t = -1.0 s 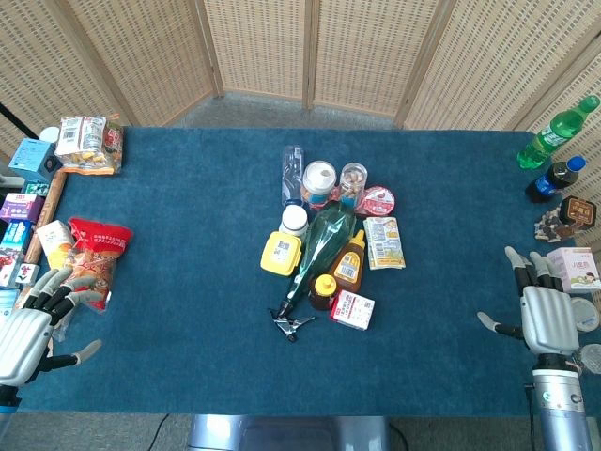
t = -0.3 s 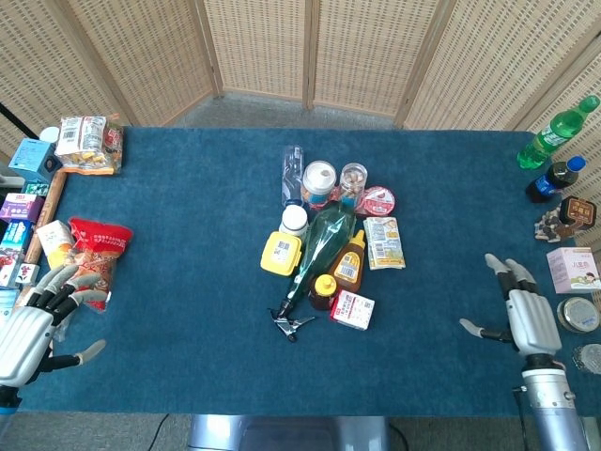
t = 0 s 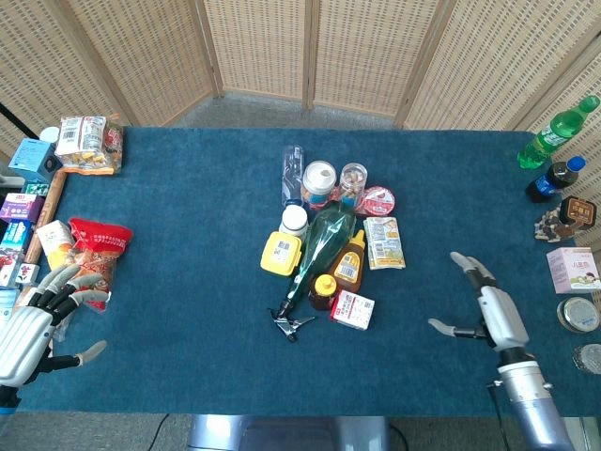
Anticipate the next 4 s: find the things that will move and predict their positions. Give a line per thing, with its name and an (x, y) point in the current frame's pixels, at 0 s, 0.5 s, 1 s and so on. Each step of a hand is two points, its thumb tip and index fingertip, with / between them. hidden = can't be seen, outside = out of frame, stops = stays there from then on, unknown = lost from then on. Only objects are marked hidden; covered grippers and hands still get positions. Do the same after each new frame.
small dark honey bottle with yellow cap: (323, 292) (323, 292) (323, 292) (323, 292) (323, 293) (318, 294) (315, 294) (337, 285) (356, 272)
left robot hand: (106, 343)/(108, 296) (104, 342)/(107, 295) (103, 344)/(106, 297) (95, 344)/(97, 296) (84, 345)/(86, 297) (74, 347)/(73, 299) (69, 347)/(68, 299) (73, 345)/(71, 298) (78, 344)/(76, 296)
right robot hand: (429, 320)/(452, 254) (376, 322)/(390, 252) (353, 314)/(370, 245) (324, 316)/(336, 248) (308, 314)/(321, 248) (303, 307)/(320, 241) (300, 301)/(316, 251) (320, 285)/(332, 262) (339, 272)/(351, 256)

